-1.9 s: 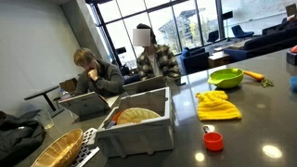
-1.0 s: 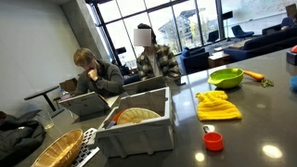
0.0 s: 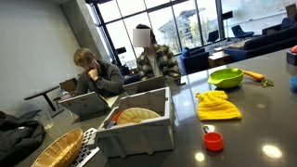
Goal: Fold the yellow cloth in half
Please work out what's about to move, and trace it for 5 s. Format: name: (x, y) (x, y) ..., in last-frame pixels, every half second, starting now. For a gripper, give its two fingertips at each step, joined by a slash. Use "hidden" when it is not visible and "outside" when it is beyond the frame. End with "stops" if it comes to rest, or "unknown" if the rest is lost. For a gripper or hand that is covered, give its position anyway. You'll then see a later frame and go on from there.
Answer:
gripper: outside outside outside outside (269, 66)/(247, 81) (238, 57)/(217, 75) (232, 60)/(213, 79) (234, 69)/(214, 86) (257, 78)/(238, 95) (263, 91)/(245, 108) (274, 103)/(256, 121)

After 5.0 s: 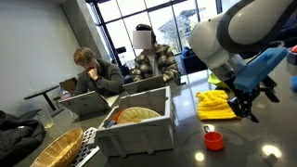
yellow knitted cloth: (217, 107) (217, 107) (217, 107) (217, 107) (217, 107) (217, 107) (217, 105) (217, 106) (225, 110) (238, 116) (236, 116)
gripper: (274, 103)/(256, 121) (246, 106)/(227, 118) (231, 103)/(212, 112) (234, 105)/(214, 114) (238, 108)/(218, 116) (239, 109)/(220, 117) (240, 110)/(221, 115) (236, 114)/(226, 115) (244, 119)/(241, 119) (262, 118)/(260, 119) (257, 116)/(254, 116)

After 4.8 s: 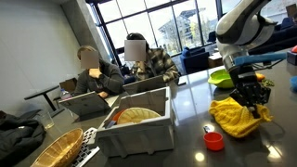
yellow knitted cloth: (239, 117) (232, 115) (229, 115) (227, 115) (225, 115) (223, 112) (226, 106) (231, 105) (235, 109) stops
gripper: (262, 118)/(259, 118) (246, 112)/(244, 112) (232, 109)/(230, 108) (223, 108)/(221, 108) (219, 109)/(216, 108) (215, 106)/(213, 105) (222, 94)/(220, 93) (232, 95)/(229, 94) (238, 103)/(235, 102) (240, 102)/(237, 101) (237, 100)/(235, 99)

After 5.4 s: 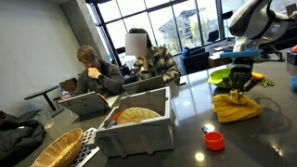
gripper: (237, 101)/(234, 101) (236, 102)/(234, 102) (233, 100)/(231, 99) (234, 100)/(228, 98) (240, 100)/(224, 96) (242, 99)/(223, 94) (241, 98)/(221, 93) (249, 88)/(225, 85) (260, 84)/(231, 83) (285, 56)/(254, 58) outside/(281, 41)

